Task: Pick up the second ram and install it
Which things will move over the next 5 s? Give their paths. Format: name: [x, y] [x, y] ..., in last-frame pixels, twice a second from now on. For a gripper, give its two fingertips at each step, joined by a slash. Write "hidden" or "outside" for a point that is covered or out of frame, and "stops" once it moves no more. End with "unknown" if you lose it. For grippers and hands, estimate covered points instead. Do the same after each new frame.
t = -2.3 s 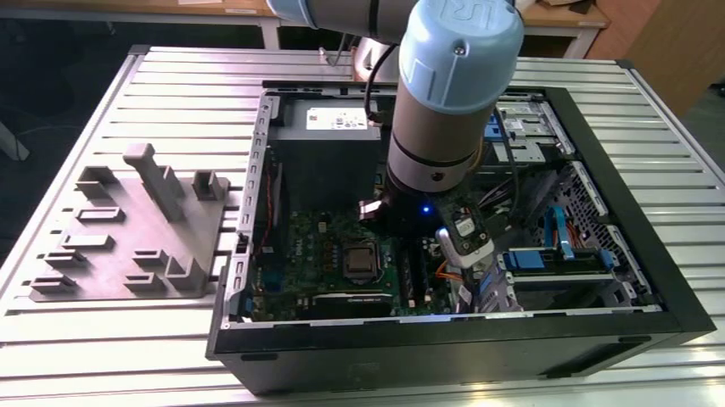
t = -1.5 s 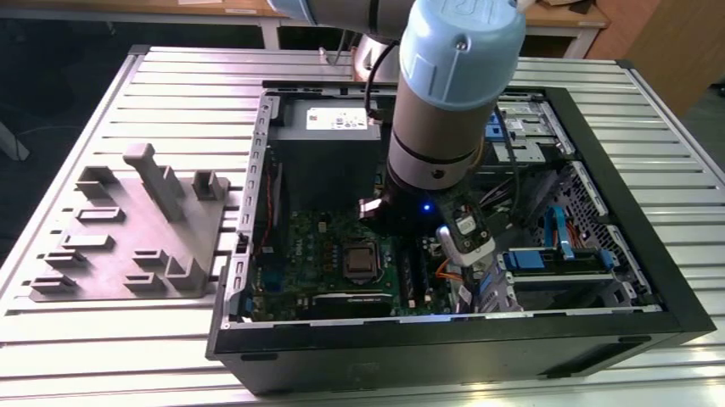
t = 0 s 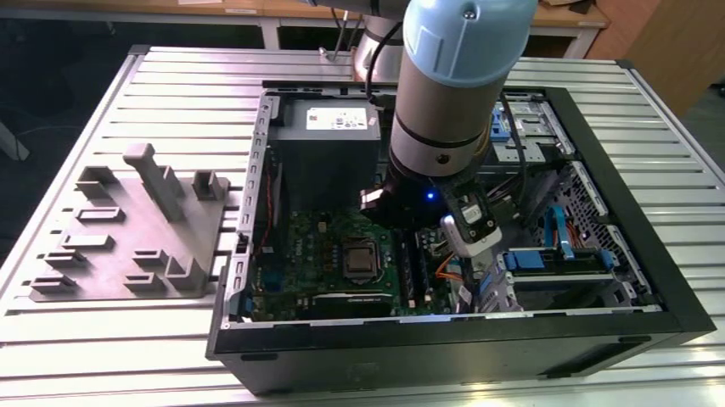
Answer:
gripper: [408, 240]/[408, 240] [408, 240]/[408, 240] [408, 240]/[408, 240] [408, 240]/[408, 240] [408, 240]/[408, 240] [407, 237]/[407, 237] [406, 229]/[406, 229] [405, 224]/[405, 224] stops

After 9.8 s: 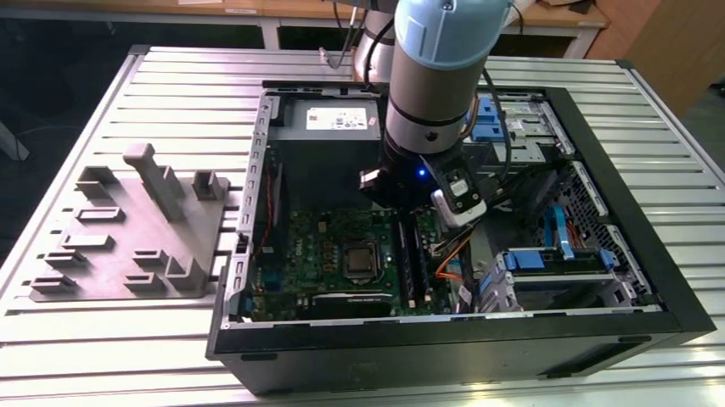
gripper: [404, 220]/[403, 220] [405, 215]/[404, 215] [405, 213]/[405, 213] [405, 215]/[405, 215] [406, 221]/[406, 221] [407, 228]/[407, 228] [408, 236]/[408, 236] [410, 244]/[410, 244] [411, 253]/[411, 253] [412, 261]/[412, 261] [413, 265]/[413, 265]

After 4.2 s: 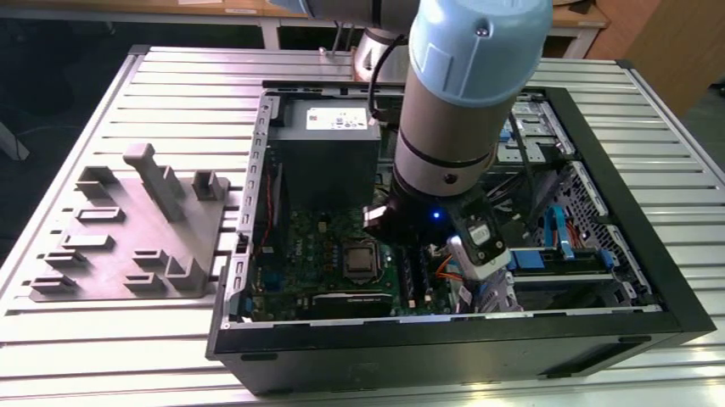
gripper: [412, 256]/[411, 256] [412, 263]/[412, 263] [413, 266]/[413, 266] [413, 267]/[413, 267] [413, 269]/[413, 269] [413, 269]/[413, 269] [413, 272]/[413, 272] stops

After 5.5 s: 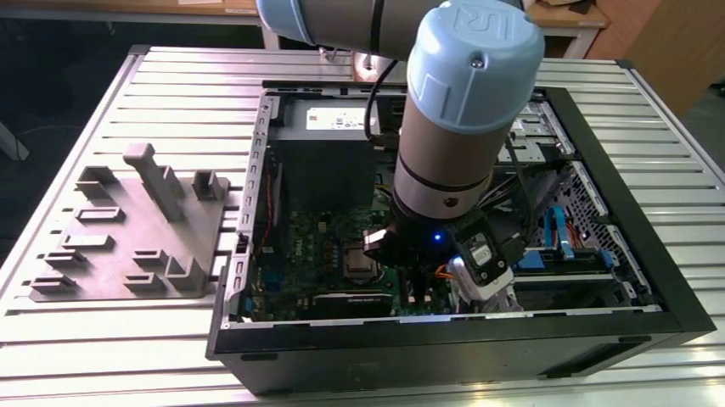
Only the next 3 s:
gripper: [411, 277]/[411, 277] [411, 277]/[411, 277] [413, 272]/[413, 272] [413, 271]/[413, 271] [412, 264]/[412, 264] [411, 255]/[410, 255] [410, 250]/[410, 250]

